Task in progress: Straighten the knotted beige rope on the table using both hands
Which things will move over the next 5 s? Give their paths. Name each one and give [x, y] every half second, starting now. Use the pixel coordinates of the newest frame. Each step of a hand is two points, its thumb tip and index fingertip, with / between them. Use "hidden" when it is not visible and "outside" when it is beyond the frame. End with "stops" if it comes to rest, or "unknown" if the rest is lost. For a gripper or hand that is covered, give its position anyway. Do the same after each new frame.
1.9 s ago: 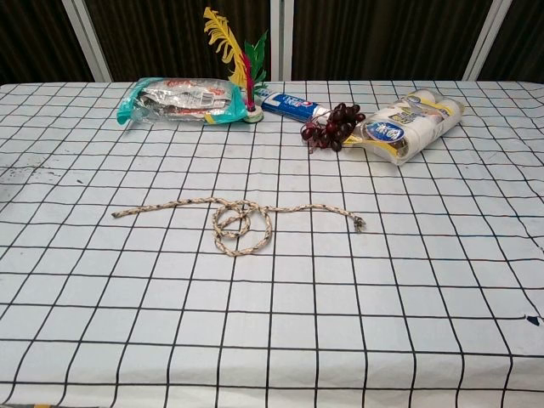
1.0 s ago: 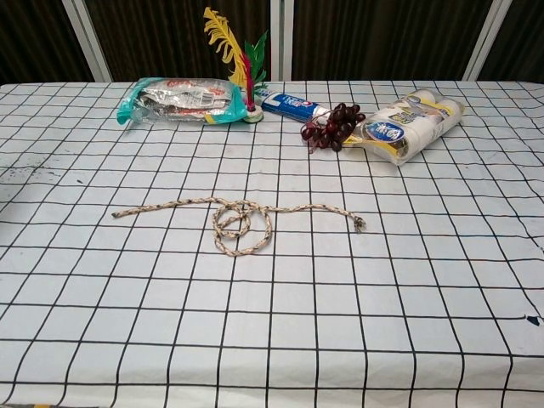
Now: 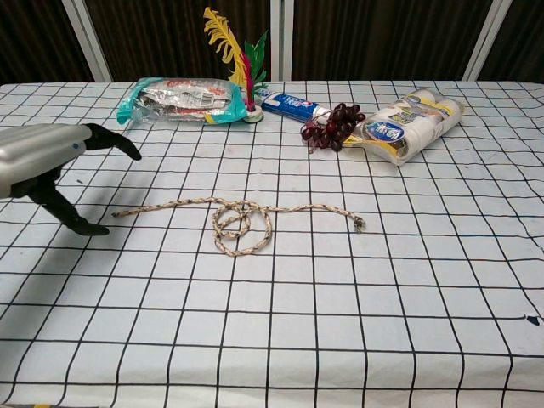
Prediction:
left robot hand: [108, 232]/[139, 158] [135, 236]/[164, 178] [137, 226]/[153, 195] [138, 223]/[145, 204] [137, 218]/[142, 206] [137, 216]/[140, 208] [139, 216]/[142, 208] [140, 213]/[142, 207] [135, 207]/[137, 202] [129, 204]/[130, 199] [125, 200]/[126, 195]
right robot hand: outside outside outside outside outside outside outside outside outside [542, 208]/[530, 111] [453, 216]/[418, 134]

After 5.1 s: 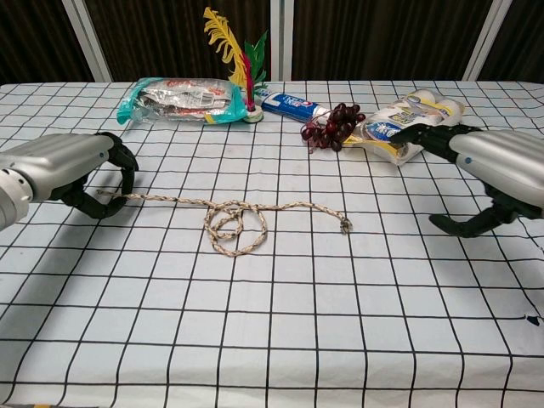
beige braided rope: [231, 218] [228, 217] [223, 216] [218, 215] [218, 215] [217, 214] [217, 214] [219, 214] [222, 212] [235, 205] [259, 205]
left robot hand: [125, 199]/[126, 194] [121, 196]/[122, 191] [115, 194]/[115, 189] [110, 195]/[110, 190] [107, 197]/[107, 192] [106, 196]/[106, 191] [106, 196]/[107, 190] [106, 196]/[106, 191] [100, 191]/[101, 186] [83, 179]/[84, 174] [54, 179]/[54, 174]
right robot hand: [430, 218]/[390, 139] [362, 207]/[334, 129] [326, 221]/[302, 136] [313, 222]/[294, 140] [315, 215]/[300, 166] [320, 209]/[311, 189] [323, 205]/[319, 197] [327, 204]/[326, 199] [338, 199]/[337, 194] [377, 184]/[376, 178] [457, 189]/[455, 183]

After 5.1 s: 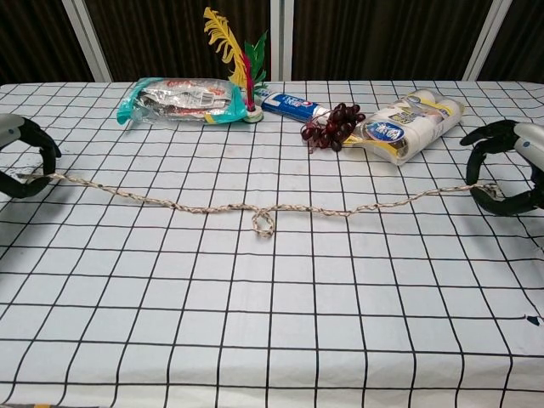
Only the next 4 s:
beige braided rope: [264, 205] [276, 208] [279, 202] [279, 216] stops
left robot hand: [48, 178]/[48, 173] [35, 181]/[36, 176] [24, 184]/[25, 179] [27, 189]/[28, 185] [29, 193]/[30, 188] [32, 194]/[32, 190] [28, 189]/[37, 170] [22, 182]/[42, 143] outside
right robot hand: [473, 190]/[471, 184] [522, 204]/[519, 198] [542, 214]/[542, 207] [542, 224]/[542, 217] [542, 232]/[539, 218] [542, 238]/[532, 212] outside outside outside

